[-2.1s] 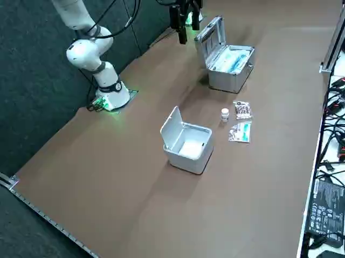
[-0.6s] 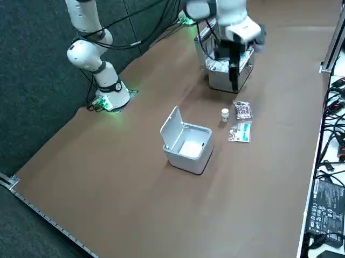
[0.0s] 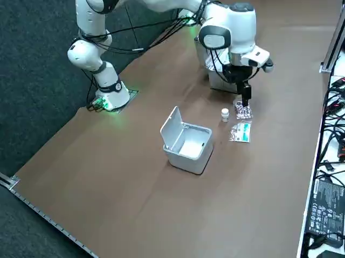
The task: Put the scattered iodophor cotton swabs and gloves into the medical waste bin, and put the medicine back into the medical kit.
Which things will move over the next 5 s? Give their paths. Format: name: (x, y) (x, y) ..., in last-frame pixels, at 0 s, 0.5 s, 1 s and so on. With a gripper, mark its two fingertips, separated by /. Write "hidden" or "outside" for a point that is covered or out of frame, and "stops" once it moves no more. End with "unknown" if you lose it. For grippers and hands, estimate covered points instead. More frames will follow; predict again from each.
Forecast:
clear glove packet with blue label: (240, 132) (240, 132) (240, 132) (240, 132) (240, 132) (240, 132) (241, 130) (241, 127) (233, 123) (216, 116) (202, 123)
black two-finger gripper: (245, 105)/(247, 96) (246, 112)/(247, 103) (246, 119)/(246, 110) (246, 126)/(246, 117) (245, 125)/(245, 120) (244, 125)/(244, 121) (244, 120)/(244, 117) (244, 116)/(245, 113) (237, 110)/(237, 108) (222, 103)/(223, 100) (208, 110)/(209, 107)

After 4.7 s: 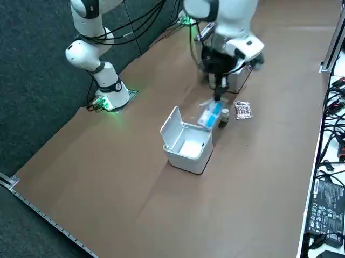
clear glove packet with blue label: (210, 114) (199, 127) (191, 138) (191, 144) (192, 149) stops
black two-finger gripper: (217, 100)/(218, 98) (203, 115)/(205, 112) (201, 120)/(203, 117) (219, 108)/(224, 102) (235, 98)/(241, 89) (238, 99)/(243, 90) (241, 101)/(245, 92) (238, 103)/(241, 97) (237, 105)/(239, 101) (237, 105)/(238, 103) (239, 103)/(241, 101)

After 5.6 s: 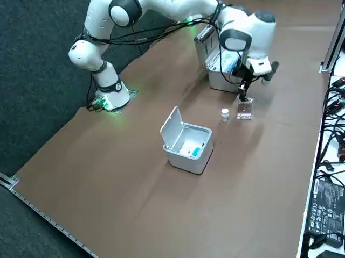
clear bag of brown cotton swabs: (245, 109) (248, 97) (240, 91) (223, 105) (205, 119) (190, 132) (191, 143) (192, 149) stops
black two-finger gripper: (242, 101)/(243, 98) (244, 87)/(245, 85) (237, 81)/(238, 79) (219, 95)/(220, 92) (201, 108)/(202, 106) (185, 120)/(187, 117) (182, 124)/(186, 118) (191, 122)/(196, 113) (214, 113)/(218, 103) (228, 109)/(232, 99) (226, 114)/(230, 104)

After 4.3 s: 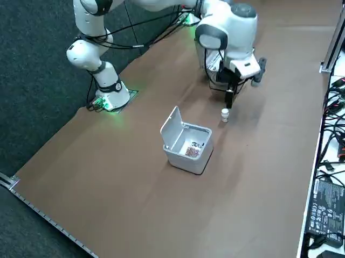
small white medicine bottle: (225, 115) (225, 115) (225, 115) (225, 114) (226, 113) (226, 111) (231, 97) (240, 71) (241, 57) (241, 53) (242, 56)
black two-finger gripper: (229, 108)/(232, 97) (227, 113)/(230, 102) (225, 118)/(228, 108) (224, 121)/(227, 111) (225, 118)/(227, 109) (226, 116)/(228, 108) (230, 102)/(233, 94) (239, 75)/(242, 67) (240, 62)/(244, 54) (239, 58)/(243, 51) (241, 60)/(245, 53)

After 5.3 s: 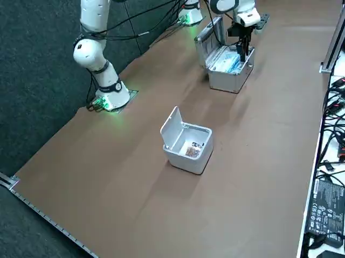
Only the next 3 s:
black two-finger gripper: (243, 61)/(246, 54) (241, 58)/(246, 49) (240, 55)/(245, 44) (235, 51)/(242, 39) (215, 45)/(223, 33) (194, 39)/(204, 27) (181, 35)/(192, 23)

